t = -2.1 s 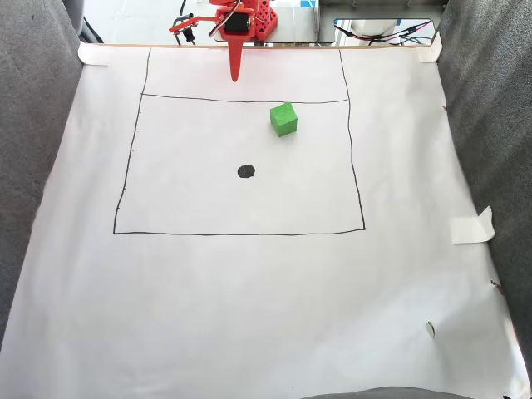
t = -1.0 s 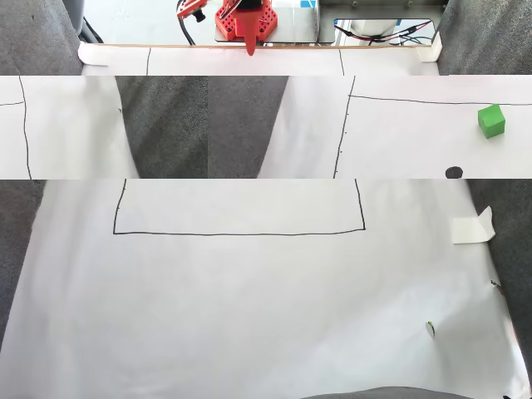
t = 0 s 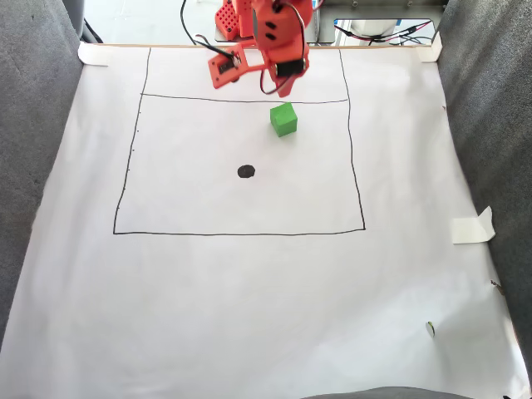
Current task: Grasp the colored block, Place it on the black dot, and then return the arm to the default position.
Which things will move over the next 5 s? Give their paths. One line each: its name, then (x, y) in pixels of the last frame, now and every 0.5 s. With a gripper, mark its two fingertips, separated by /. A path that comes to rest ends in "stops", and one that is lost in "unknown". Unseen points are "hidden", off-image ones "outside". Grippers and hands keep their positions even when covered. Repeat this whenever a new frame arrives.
green block: (283, 120) (283, 120) (283, 120) (283, 120) (283, 120) (283, 120) (280, 118) (275, 115) (263, 127) (246, 139) (244, 145)
gripper: (283, 97)/(283, 98) (292, 107)/(292, 107) (284, 106)/(286, 116) (277, 95)/(285, 120) (272, 92)/(283, 122) (271, 91)/(281, 119) (272, 99)/(280, 123) (271, 99)/(274, 109) (266, 122)/(263, 130) (248, 139)/(242, 146) (248, 144)/(242, 152)

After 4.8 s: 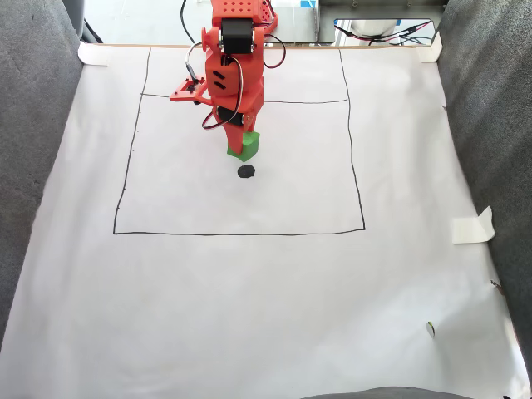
green block: (244, 145) (244, 145) (240, 160) stops
gripper: (248, 143)/(242, 151) (248, 143)/(242, 151) (244, 158)/(238, 165) (252, 161)/(247, 169) (249, 158)/(244, 166) (248, 158)/(243, 166) (248, 156)/(241, 169) (249, 144)/(229, 180) (272, 90)/(263, 112) (273, 58)/(273, 63) (251, 53)/(248, 57)

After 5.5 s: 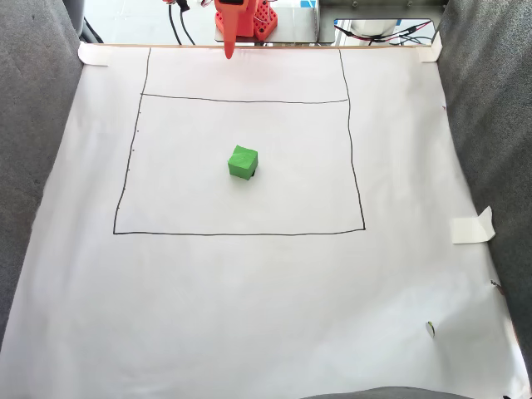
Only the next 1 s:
gripper: (230, 62)/(227, 64) (230, 76)/(230, 76) (236, 77)/(236, 77)

